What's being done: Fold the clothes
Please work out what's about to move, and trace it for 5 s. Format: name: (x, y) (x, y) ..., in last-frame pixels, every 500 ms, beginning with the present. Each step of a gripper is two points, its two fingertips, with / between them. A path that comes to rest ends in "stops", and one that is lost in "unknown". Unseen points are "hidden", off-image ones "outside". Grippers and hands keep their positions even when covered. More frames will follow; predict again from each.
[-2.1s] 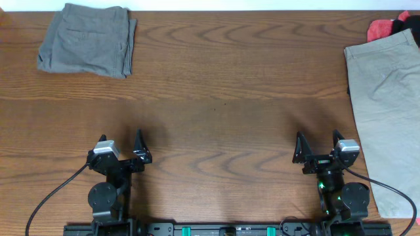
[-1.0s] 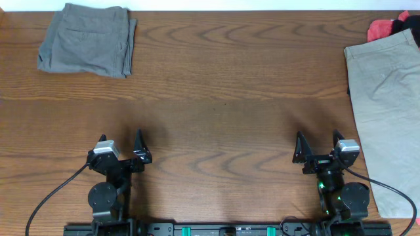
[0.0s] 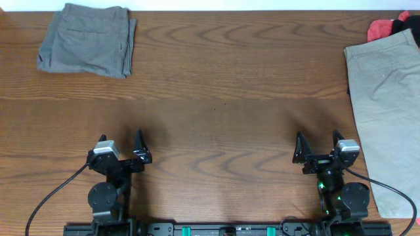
robot's right gripper: (299, 132)/(332, 130) (282, 141)/(301, 136) (279, 161)/(289, 137) (305, 93)/(339, 89) (330, 36)/(370, 35) (338, 54)/(371, 46) (342, 65)/(368, 55) (353, 66)/(373, 59) (354, 64)/(365, 62) (364, 59)/(366, 58) (382, 43)/(384, 43)

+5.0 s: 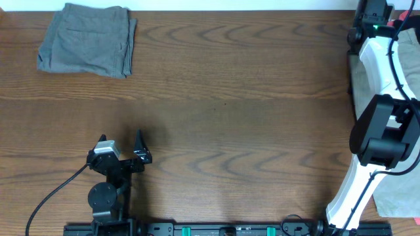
khaki shorts: (390, 118) (390, 118) (390, 118) (390, 118) (390, 118) (390, 118) (393, 117) (385, 113) (369, 109) (358, 110) (354, 113)
navy blue shorts: hidden hidden hidden hidden hidden hidden (387, 115) (383, 114) (376, 112) (369, 109) (366, 109)
robot's right gripper: (382, 43)/(384, 43) (358, 42)/(377, 43) (341, 61)/(356, 61) (346, 60)/(362, 59) (356, 60)/(360, 60) (360, 60)/(360, 60) (368, 52)/(368, 52) (382, 30)/(382, 30) (336, 24)/(336, 24) (332, 20)/(332, 20) (345, 42)/(345, 42)

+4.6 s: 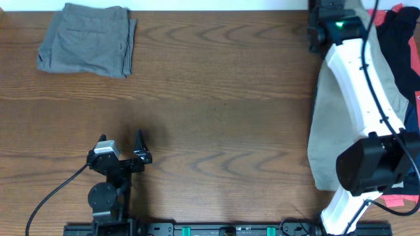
khaki shorts: (356, 110) (354, 113) (352, 116) (351, 116) (351, 115) (314, 110) (260, 118) (241, 123) stops
robot's right gripper: (339, 22)/(339, 22) (337, 48)/(337, 48) (314, 56)/(315, 56) (312, 55)/(313, 55) (314, 45)/(314, 45) (262, 28)/(262, 28) (173, 95)/(173, 95) (204, 82)/(229, 69) (336, 50)/(372, 53) (365, 75)/(397, 80) (369, 86)/(380, 87)

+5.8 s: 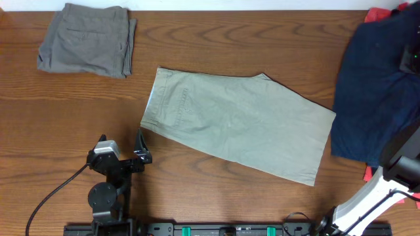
khaki shorts: (241, 123) (241, 123) (241, 123) (241, 123) (241, 123) (242, 121) (245, 113) (247, 104) (249, 101) stops
navy blue shorts: (379, 92) (380, 100) stops
robot's right gripper: outside outside (394, 58)/outside (329, 88)/(357, 105) (311, 120)/(336, 135) (303, 133)/(325, 146) (310, 133)/(310, 133) (314, 90)/(314, 90) (313, 95)/(316, 95) (332, 87)/(365, 96) (340, 86)/(373, 96)

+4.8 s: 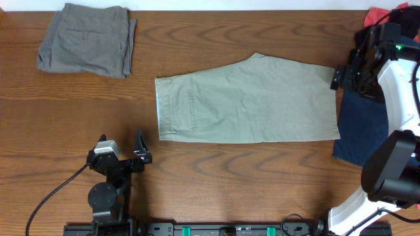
khaki shorts: (251, 103) (251, 103) (251, 103) (251, 103) (251, 103) (253, 103) (255, 103) (246, 104) (219, 106) (192, 109) (212, 109)
robot's left gripper: (105, 136)/(139, 131) (105, 136)/(139, 131) (129, 132)/(159, 135) (123, 111)/(156, 111) (138, 100)/(164, 97) (149, 115)/(171, 109) (164, 116)/(182, 111) (168, 120)/(169, 120) (128, 110)/(128, 110) (133, 95)/(134, 95) (188, 84)/(189, 84)
robot's right gripper: (335, 86)/(368, 96) (360, 90)/(392, 105) stops

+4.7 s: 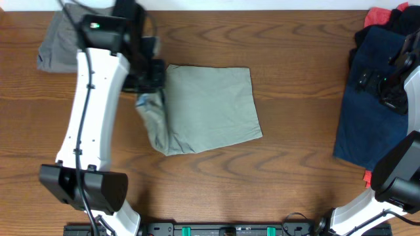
khaki shorts: (200, 109) (216, 109) (224, 108) (228, 109) (231, 111) (238, 115) (248, 119) (254, 122) (259, 123) (264, 122) (269, 122)
robot's left gripper: (155, 89)/(156, 89) (196, 86)/(196, 86) (176, 92)/(177, 92) (179, 81)/(180, 82) (220, 90)/(220, 90) (241, 99)/(241, 99) (258, 110)/(258, 111) (276, 121)/(277, 122) (288, 119)/(288, 119) (294, 109)/(300, 112) (265, 112)/(280, 117)

